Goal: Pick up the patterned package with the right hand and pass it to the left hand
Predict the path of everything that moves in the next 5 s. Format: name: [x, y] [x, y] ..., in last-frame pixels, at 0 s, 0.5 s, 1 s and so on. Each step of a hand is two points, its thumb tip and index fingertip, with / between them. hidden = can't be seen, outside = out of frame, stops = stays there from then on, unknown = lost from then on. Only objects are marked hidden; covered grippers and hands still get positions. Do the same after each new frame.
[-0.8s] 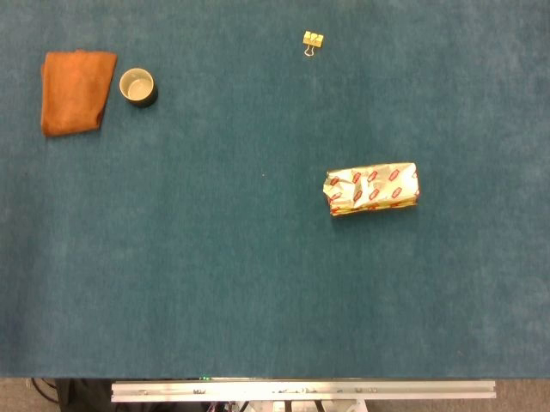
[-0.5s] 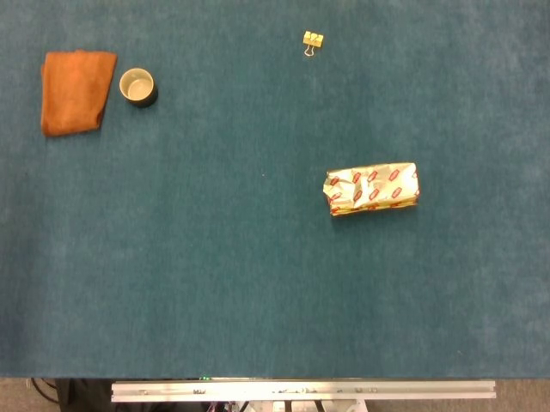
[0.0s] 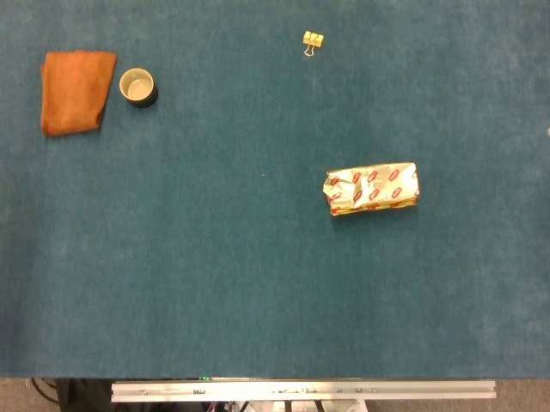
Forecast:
gold foil package with red logos: [371, 189] [371, 189] [371, 189] [371, 189] [371, 189] [368, 184] [350, 175] [319, 170] [277, 169] [240, 172] [212, 175]
left hand: outside outside outside outside outside outside outside [32, 196]/[36, 146] [67, 191]/[74, 142] [89, 197]/[97, 152] [107, 201]/[115, 161]
right hand: outside [462, 216]/[430, 146] [435, 218]/[401, 153] [409, 216]/[375, 156] [400, 209]/[370, 156] [394, 202]/[372, 159] [377, 192]/[356, 152] [349, 185]/[326, 145] [312, 182]/[284, 142] [276, 181]/[246, 143] [248, 184]/[217, 146]

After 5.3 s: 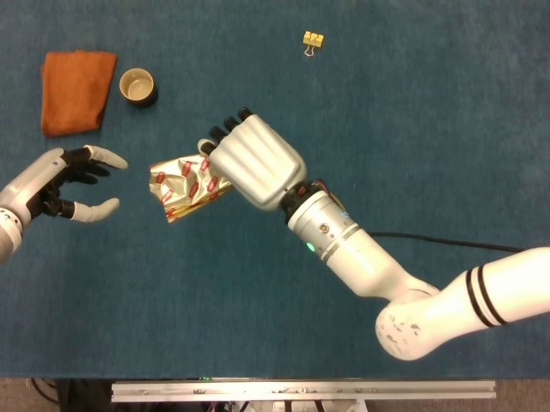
gold foil package with red logos: [198, 177] [174, 179] [166, 175] [156, 176] [151, 179] [148, 179] [151, 181] [152, 190] [153, 211] [145, 208] [141, 201]
left hand: [116, 203]/[125, 165] [122, 198]/[130, 165] [132, 203]/[137, 164] [137, 199]/[142, 161] [139, 198]/[134, 167] [136, 197]/[130, 167] [138, 199]/[130, 172] [140, 209]/[133, 182] [140, 215]/[137, 186] [135, 208]/[133, 179] [131, 202]/[129, 173]
right hand: [235, 185]/[203, 148] [211, 188]/[178, 153] [202, 184]/[169, 148] [192, 185]/[158, 149] [185, 187]/[150, 152] [182, 189]/[149, 155] [186, 190]/[134, 135] [195, 190]/[136, 126] [227, 174]/[166, 106] [297, 166]/[235, 91] [329, 170]/[269, 94]

